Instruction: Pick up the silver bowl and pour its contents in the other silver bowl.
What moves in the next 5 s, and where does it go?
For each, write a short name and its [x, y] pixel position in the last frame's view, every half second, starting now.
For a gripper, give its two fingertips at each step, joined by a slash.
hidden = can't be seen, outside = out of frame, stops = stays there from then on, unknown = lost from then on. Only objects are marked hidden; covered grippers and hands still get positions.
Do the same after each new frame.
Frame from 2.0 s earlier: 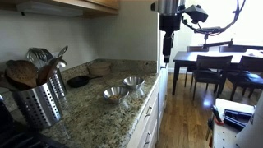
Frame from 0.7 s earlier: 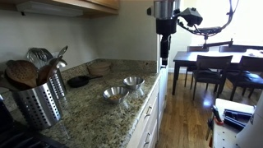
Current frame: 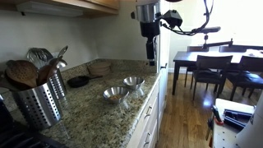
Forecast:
gripper: [153, 55]/[152, 64] [141, 58]/[141, 69] [129, 64]/[130, 76] [120, 71]/[119, 83] [114, 78]/[113, 90] [114, 81]/[112, 93] [114, 86]/[111, 98] [113, 90]/[110, 103] [113, 92]/[110, 105] [114, 94]/[111, 107] [115, 98]/[113, 105]

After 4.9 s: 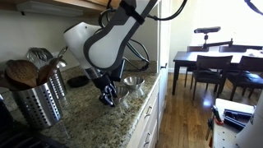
silver bowl: [116, 95] [116, 93] [116, 92] [115, 84] [118, 77] [122, 76] [125, 75] [125, 75] stops
gripper: [115, 97]/[113, 105] [115, 100]/[114, 102] [113, 97]/[113, 98] [113, 87]/[112, 88] [114, 78]/[114, 79] [118, 77]/[117, 78] [122, 74]/[122, 75] [121, 74]/[121, 74] [120, 75]/[119, 75] [121, 74]/[120, 75] [123, 74]/[122, 74]

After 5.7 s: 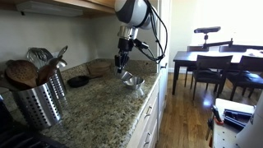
silver bowl: [123, 75] [121, 73] [120, 72] [122, 72] [123, 72] [124, 71] [124, 71] [125, 71] [125, 70] [124, 67] [123, 66]
gripper: [120, 73]/[120, 73] [119, 71]/[118, 71] [119, 70]/[118, 70] [120, 71]/[119, 71] [121, 70]/[121, 70] [122, 69]/[122, 69] [122, 69]/[121, 69] [122, 69]/[121, 69] [124, 68]/[123, 68] [124, 66]/[123, 66] [123, 65]/[122, 65]

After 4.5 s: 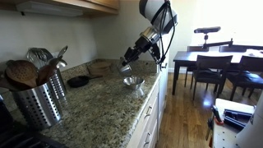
silver bowl: [125, 67] [123, 66] [123, 65] [124, 65] [125, 63] [125, 64] [126, 65] [128, 67] [131, 70] [134, 74] [136, 73]
gripper: [124, 66]/[123, 66] [123, 65]/[122, 65] [123, 65]/[122, 64] [125, 64]/[124, 63] [125, 63]/[124, 62] [125, 63]/[125, 62] [126, 63]/[126, 63] [129, 66]/[128, 65] [131, 71]/[131, 71] [133, 73]/[132, 73] [134, 72]/[134, 72]

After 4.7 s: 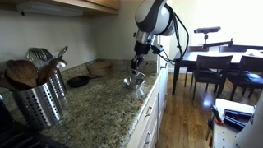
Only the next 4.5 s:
silver bowl: [136, 75] [136, 72] [131, 74] [126, 78] [122, 84] [119, 89] [116, 93] [114, 98] stops
gripper: [134, 73]/[134, 74] [134, 71]/[134, 72] [129, 73]/[129, 73] [124, 78]/[123, 79] [119, 88]/[119, 89] [118, 92]/[118, 94] [115, 96]/[115, 97] [113, 103]/[113, 104] [112, 104]/[112, 108] [112, 99]/[111, 110]

